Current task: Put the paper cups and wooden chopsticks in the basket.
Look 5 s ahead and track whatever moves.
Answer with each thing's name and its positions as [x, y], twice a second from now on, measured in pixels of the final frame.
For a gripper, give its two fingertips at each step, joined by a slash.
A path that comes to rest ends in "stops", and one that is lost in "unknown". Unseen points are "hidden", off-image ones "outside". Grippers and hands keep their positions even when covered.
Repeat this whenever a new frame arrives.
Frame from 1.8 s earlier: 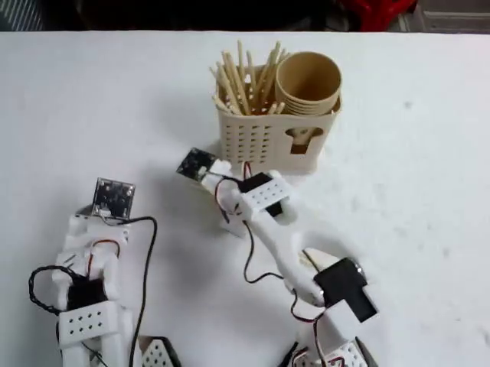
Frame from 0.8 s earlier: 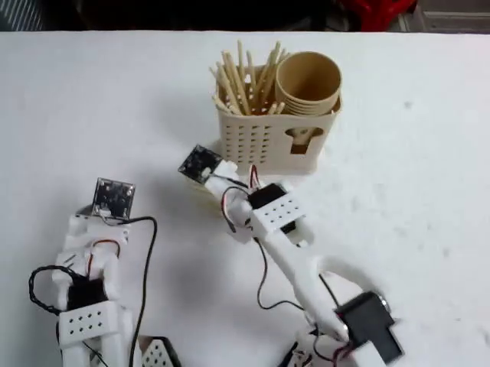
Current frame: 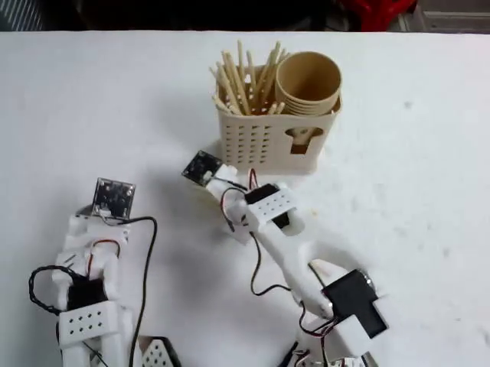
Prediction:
wooden chopstick: [262, 232] [263, 232] [263, 233] [264, 234] [264, 236] [265, 237] [267, 240] [267, 241] stops
wooden chopstick: [256, 234] [257, 235] [258, 236] [259, 236] [259, 237] [259, 238] [260, 240] [260, 242] [259, 243] stops
right gripper: [237, 225]/[247, 211] [237, 225]/[246, 212] [236, 225]/[245, 213] [236, 225]/[243, 214] [235, 224]/[244, 211] [233, 225]/[245, 210] [233, 228]/[243, 214] [233, 229]/[242, 217] [234, 229]/[242, 219] [235, 229]/[241, 220] [232, 211]/[236, 206]

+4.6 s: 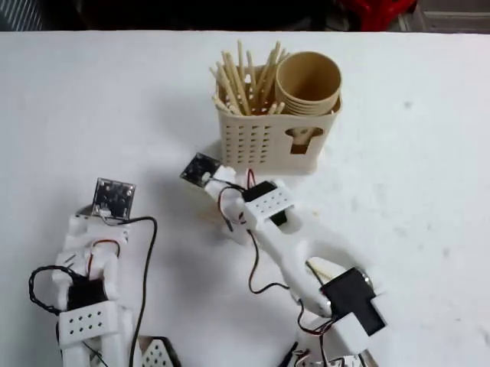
wooden chopstick: [264, 243] hidden [242, 42] [244, 55] [246, 78] [246, 98] [246, 98] [246, 98] [246, 98] [246, 98] hidden
wooden chopstick: [258, 245] [255, 244] [254, 243] [254, 243] [254, 243] [254, 243] hidden [259, 239] [251, 201] [238, 154] hidden
right gripper: [235, 229]/[241, 220] [229, 203]/[234, 197] [228, 89]/[235, 85] [228, 30]/[241, 24] [222, 68]/[243, 56] [215, 200]/[232, 181] [230, 246]/[243, 228] [232, 230]/[241, 218] [225, 186]/[231, 180] [211, 94]/[218, 89] [211, 17]/[221, 11]

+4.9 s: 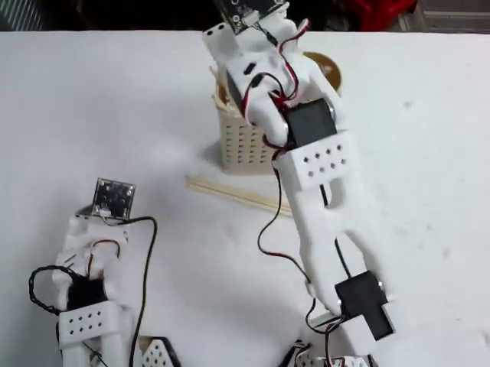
wooden chopstick: [252, 195] [252, 195] [252, 195] [252, 195] [252, 195] [253, 194] [254, 194] [253, 197] [250, 203] [247, 207] [245, 212]
wooden chopstick: [252, 200] [252, 200] [252, 200] [252, 200] [252, 200] [250, 206] [247, 217] [246, 220] [244, 223] [242, 227] [241, 230]
wooden chopstick: [251, 204] [251, 204] [251, 204] [251, 204] [251, 204] [249, 211] [246, 222] [244, 225] [242, 229] [240, 233] [239, 234]
right gripper: [212, 17]/[220, 12] [208, 17]/[228, 8] [235, 86]/[257, 73] [233, 213]/[244, 193] [242, 218]/[250, 199] [241, 221]/[248, 204] [249, 221]/[256, 207] [259, 209]/[267, 197] [245, 222]/[254, 207] [237, 218]/[246, 203] [228, 215]/[239, 199]

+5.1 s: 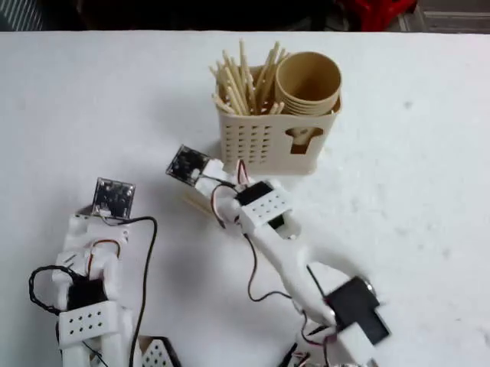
wooden chopstick: [245, 213] [245, 216] [247, 178] [249, 140] [250, 98] [251, 50] [239, 50] [244, 65] [244, 101] [243, 109] [243, 109]
right gripper: [227, 214]/[237, 198] [228, 212]/[234, 203] [237, 179]/[244, 172] [246, 146]/[254, 141] [247, 93]/[255, 89] [234, 9]/[242, 7] [227, 26]/[235, 24] [239, 60]/[253, 54] [245, 129]/[264, 117] [231, 201]/[246, 183] [228, 228]/[239, 211]

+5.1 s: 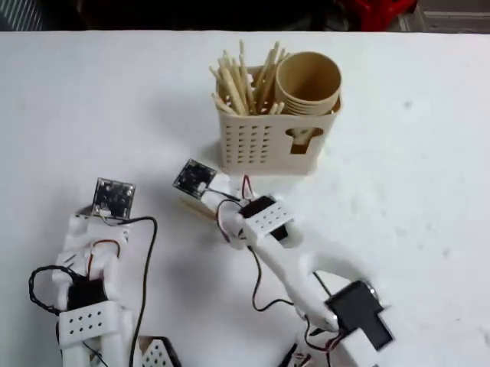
wooden chopstick: [241, 231] [243, 222] [245, 197] [243, 102] [260, 46] [262, 57] [261, 89] [260, 96] stops
wooden chopstick: [239, 235] [238, 236] [237, 236] [237, 236] [237, 236] [237, 236] [237, 236] [237, 236] [237, 236] [238, 210] [239, 177]
right gripper: [228, 231]/[239, 215] [229, 218]/[237, 207] [229, 186]/[234, 180] [222, 82]/[229, 77] [244, 11]/[252, 8] [251, 18]/[268, 13] [222, 143]/[239, 128] [219, 220]/[233, 201] [223, 235]/[233, 221] [223, 203]/[230, 193] [221, 163]/[227, 157]

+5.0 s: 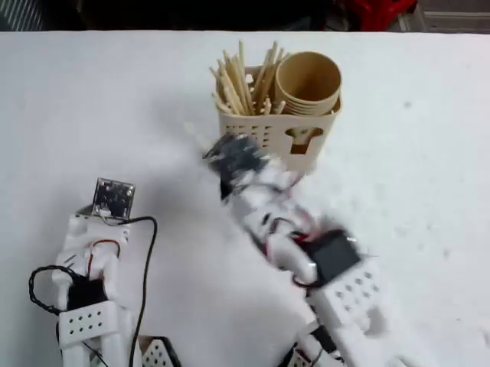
wooden chopstick: [246, 98] [246, 98] [246, 98] hidden [246, 105] [246, 99] [246, 131] [246, 128] [245, 118] stops
wooden chopstick: [241, 102] [241, 102] [241, 102] [241, 102] [241, 107] [241, 103] [242, 137] [241, 132] [241, 120] stops
wooden chopstick: [243, 109] [243, 109] [243, 109] [243, 109] [243, 114] [243, 110] [243, 143] [246, 137] [247, 127] stops
wooden chopstick: [260, 96] hidden hidden hidden [260, 102] [260, 97] [260, 128] [259, 125] [257, 110] [256, 103] [256, 103]
wooden chopstick: [239, 177] hidden hidden [243, 50] [253, 82] [259, 108] [266, 146] [265, 139] [264, 129] stops
beige plastic basket: [276, 122] [276, 122] [276, 122] [276, 122] [277, 125] [276, 123] [279, 137] [278, 131] [276, 125] stops
stack of brown paper cups: [307, 96] [307, 96] [307, 96] [307, 96] [308, 101] [307, 97] [314, 128] [310, 113] [307, 97] stops
right gripper: [221, 163]/[227, 157] [225, 89]/[232, 85] [229, 15]/[236, 14] [230, 20]/[237, 17] [246, 76]/[255, 73] [255, 101]/[280, 90] [280, 156]/[293, 149] [284, 131]/[293, 127] [287, 97]/[299, 94] [299, 132]/[310, 130] [315, 188]/[323, 187]

